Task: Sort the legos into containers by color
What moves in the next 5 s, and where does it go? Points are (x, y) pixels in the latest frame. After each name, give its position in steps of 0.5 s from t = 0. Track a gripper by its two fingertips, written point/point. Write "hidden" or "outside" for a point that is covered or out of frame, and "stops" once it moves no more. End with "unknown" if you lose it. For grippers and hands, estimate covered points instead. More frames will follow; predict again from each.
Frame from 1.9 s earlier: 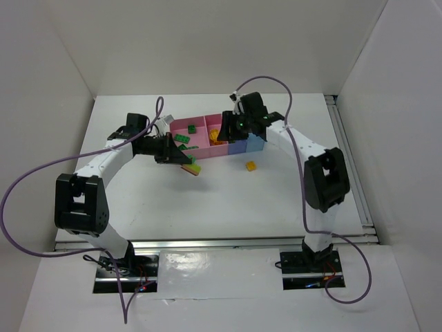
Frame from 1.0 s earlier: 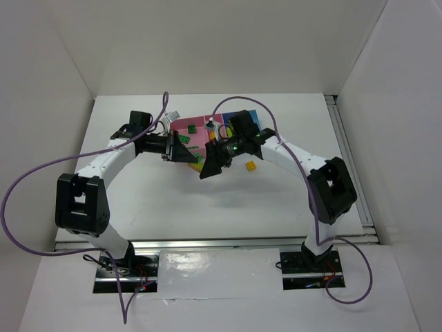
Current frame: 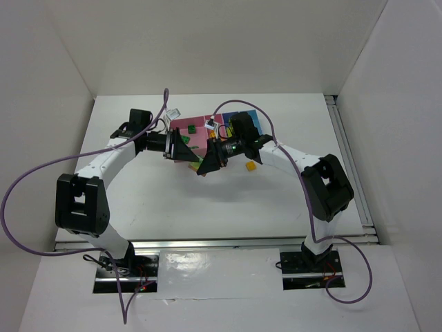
dark green lego brick: (199, 160) (199, 162) (199, 163) (199, 163) (202, 156) (192, 143) (197, 138) hidden (202, 138) stops
lime green lego brick: (198, 167) (198, 169) (198, 169) (198, 169) (199, 169) (210, 162) (216, 155) stops
brown lego plate: (198, 171) (198, 173) (198, 174) (198, 174) (199, 175) (210, 167) (216, 161) stops
robot's left gripper: (193, 159)/(197, 159) (197, 158)/(200, 158) (200, 159)/(201, 159) (201, 161)/(201, 161) (201, 153)/(202, 153) (184, 135)/(186, 134) (189, 137)/(197, 133) (209, 149)/(211, 149) (212, 152)/(212, 153) stops
robot's right gripper: (197, 173)/(199, 171) (198, 175)/(200, 173) (199, 176)/(200, 174) (199, 176)/(200, 175) (200, 177)/(202, 175) (210, 168)/(215, 167) (214, 162)/(218, 161) (214, 160)/(216, 159) (213, 157)/(215, 157) stops

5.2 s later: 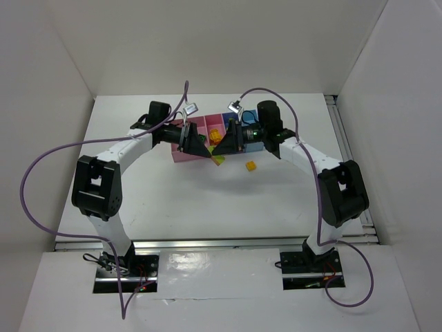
lime green lego brick: (217, 156) (216, 155) (230, 146) (235, 115) (238, 127) (239, 133) (238, 137) stops
brown lego plate: (215, 160) (214, 160) (211, 157) (204, 149) (195, 145) (195, 145) (202, 140) (229, 129) (250, 126) (252, 131) (252, 131)
robot's left gripper: (210, 155)/(210, 155) (209, 154)/(209, 154) (208, 155)/(208, 155) (200, 149)/(200, 149) (187, 142)/(187, 142) (187, 143)/(187, 143) (193, 139)/(193, 139) (227, 123)/(227, 123) (242, 123)/(248, 121) (250, 121)/(261, 119) (206, 107)/(220, 105)
robot's right gripper: (212, 152)/(214, 152) (212, 153)/(214, 153) (222, 147)/(224, 148) (232, 114)/(238, 116) (235, 127)/(242, 128) (231, 127)/(243, 128) (235, 114)/(243, 114) (266, 138)/(284, 143) (275, 142)/(293, 148) (267, 151)/(285, 157) (244, 173)/(262, 171)

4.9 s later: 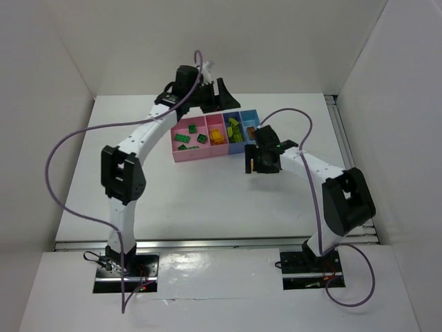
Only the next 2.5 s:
yellow lego brick: (251, 166) (251, 166) (253, 166) hidden (213, 125) (217, 129)
robot's left gripper: (224, 109)/(237, 106) (192, 122)/(207, 119) (188, 126)/(202, 123) (165, 134)/(180, 129) (146, 141)/(162, 134) (146, 142)/(161, 136)
robot's right gripper: (248, 172)/(266, 171) (245, 169)/(260, 168) (250, 165)/(258, 165) (218, 123)/(226, 123) (210, 120)/(228, 119) (257, 120)/(280, 126)

